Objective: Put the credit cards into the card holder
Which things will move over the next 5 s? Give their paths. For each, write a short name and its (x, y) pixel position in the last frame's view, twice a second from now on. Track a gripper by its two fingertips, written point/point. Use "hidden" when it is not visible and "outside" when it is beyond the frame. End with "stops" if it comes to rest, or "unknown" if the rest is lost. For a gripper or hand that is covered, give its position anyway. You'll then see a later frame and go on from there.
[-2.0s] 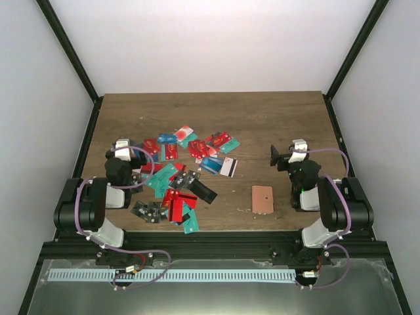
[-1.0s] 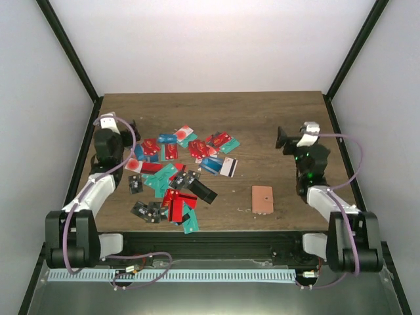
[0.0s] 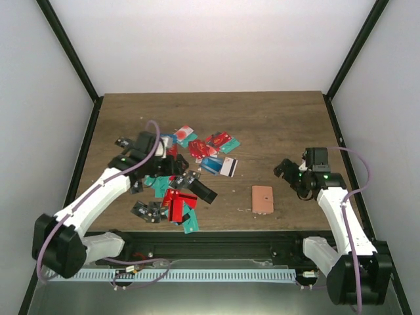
pink card holder: (262, 199) (262, 199) (260, 198) (258, 197) (257, 196) (255, 194) (249, 191) (243, 187) (239, 177) (236, 167) (234, 157)
robot's left gripper: (170, 168)/(188, 165) (218, 189)/(232, 190) (229, 191)/(242, 191) (235, 188)/(246, 190) (241, 191)/(249, 192) (243, 191)/(250, 192) (230, 180)/(239, 181) (218, 182)/(228, 181) (215, 174)/(227, 170) (219, 160)/(226, 152) (226, 148)/(227, 142)
robot's right gripper: (275, 169)/(293, 184) (268, 197)/(281, 209) (260, 206)/(270, 215) (257, 201)/(273, 212) (263, 200)/(273, 207) (263, 202)/(264, 203) (256, 195)/(256, 196) (250, 187)/(250, 187) (246, 181)/(246, 181) (244, 158)/(244, 158) (244, 151)/(244, 151)

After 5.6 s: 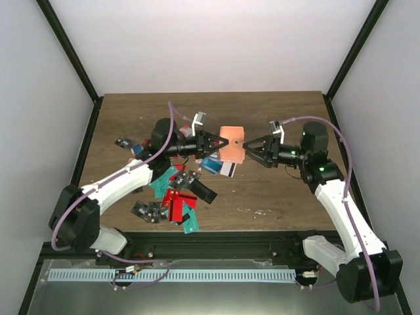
pink card holder: (232, 144) (233, 154) (233, 160) (233, 161) (233, 156) (228, 152) (227, 154) (229, 157) (232, 165) (235, 188) (237, 193)
robot's left gripper: (228, 142)/(228, 142) (230, 155)/(230, 155) (231, 157)/(232, 157) (231, 158)/(231, 158) (231, 157)/(232, 157) (222, 149)/(223, 149) (223, 152)/(224, 152) (225, 153)/(225, 153) (230, 163)/(230, 162) (232, 185)/(233, 185) (224, 198)/(234, 198)
robot's right gripper: (243, 146)/(246, 153) (237, 154)/(254, 161) (233, 161)/(252, 167) (235, 161)/(253, 167) (253, 165)/(271, 174) (255, 156)/(267, 164) (241, 161)/(247, 165) (241, 161)/(245, 164) (244, 175)/(244, 175) (248, 196)/(248, 196) (249, 202)/(249, 202)

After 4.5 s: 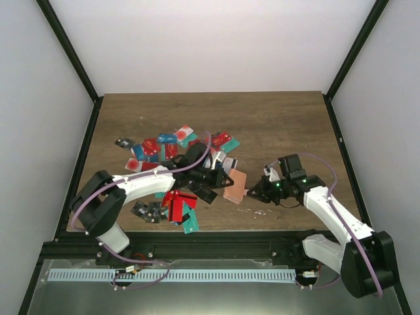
pink card holder: (235, 186) (237, 193) (239, 196) (239, 196) (237, 197) (235, 198) (232, 201) (231, 203) stops
robot's left gripper: (232, 183)/(233, 183) (226, 198)/(234, 197) (221, 187)/(236, 190) (226, 191)/(241, 195) (228, 191)/(241, 194) (224, 195)/(225, 195) (217, 202)/(219, 203) (219, 208)/(221, 207) (218, 210)/(224, 207) (188, 201)/(203, 195) (161, 212)/(185, 208)
robot's right gripper: (248, 194)/(248, 194) (249, 202)/(249, 202) (250, 203)/(250, 203) (249, 196)/(249, 196) (249, 196)/(249, 196) (255, 204)/(256, 205) (251, 191)/(260, 197) (242, 209)/(249, 215) (246, 213)/(253, 218) (241, 195)/(250, 199) (232, 200)/(242, 204)

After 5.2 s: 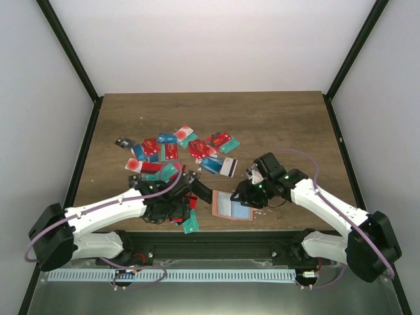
red and white card: hidden hidden hidden hidden (205, 210) (205, 211) (206, 212) (207, 213) (214, 213) (218, 213) (219, 213)
robot's left gripper: (162, 213)/(187, 212) (165, 215)/(188, 216) (168, 213)/(183, 213) (173, 213)/(186, 212) (188, 198)/(200, 198) (190, 196)/(204, 196) (170, 204)/(191, 202) (170, 199)/(187, 197) (173, 204)/(187, 201) (176, 207)/(187, 202) (183, 213)/(192, 208)
robot's right gripper: (231, 199)/(241, 203) (230, 198)/(240, 202) (231, 199)/(241, 204) (228, 196)/(238, 200) (217, 184)/(225, 189) (210, 185)/(219, 189) (202, 204)/(212, 206) (194, 203)/(203, 206) (185, 207)/(195, 211) (184, 210)/(192, 214) (187, 211)/(188, 212)

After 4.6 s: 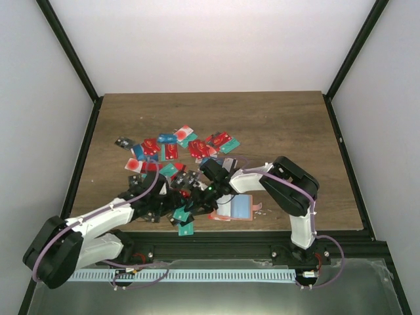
teal credit card: (183, 211) (186, 207) (192, 192) (201, 173) (205, 173) (205, 171) (215, 184) (225, 197) (226, 207) stops
robot's left gripper: (177, 208)/(188, 203) (185, 214)/(194, 210) (180, 198)/(190, 195) (179, 179)/(189, 176) (192, 172)/(198, 171) (200, 171)/(200, 171) (206, 177)/(206, 177) (222, 194)/(222, 194) (223, 204)/(223, 204) stops
robot's right gripper: (185, 211)/(192, 214) (186, 209)/(186, 209) (189, 198)/(189, 199) (200, 173)/(200, 173) (206, 172)/(206, 173) (205, 171)/(205, 171) (222, 164)/(233, 168) (251, 193)/(264, 200) (251, 197)/(263, 204) (250, 202)/(262, 208) (249, 205)/(260, 210)

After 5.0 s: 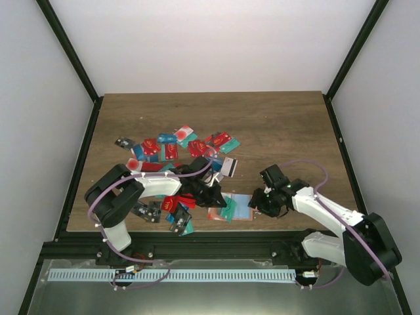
teal credit card: (228, 209) (230, 207) (233, 206) (237, 206) stops
robot's left gripper: (226, 206)/(226, 206) (228, 204)/(228, 204) (230, 203)/(230, 202) (233, 202)/(233, 202) (236, 203)/(236, 203) (237, 203)/(238, 203) (233, 205)/(238, 203) (228, 201)/(235, 200) (231, 204)/(231, 204) stops
robot's right gripper: (249, 205)/(259, 210) (247, 205)/(257, 210) (246, 205)/(255, 209) (245, 205)/(254, 209) (243, 205)/(253, 210) (243, 206)/(252, 210) (243, 206)/(253, 210) (240, 201)/(250, 205) (238, 201)/(248, 205) (237, 202)/(247, 205) (236, 203)/(245, 207)

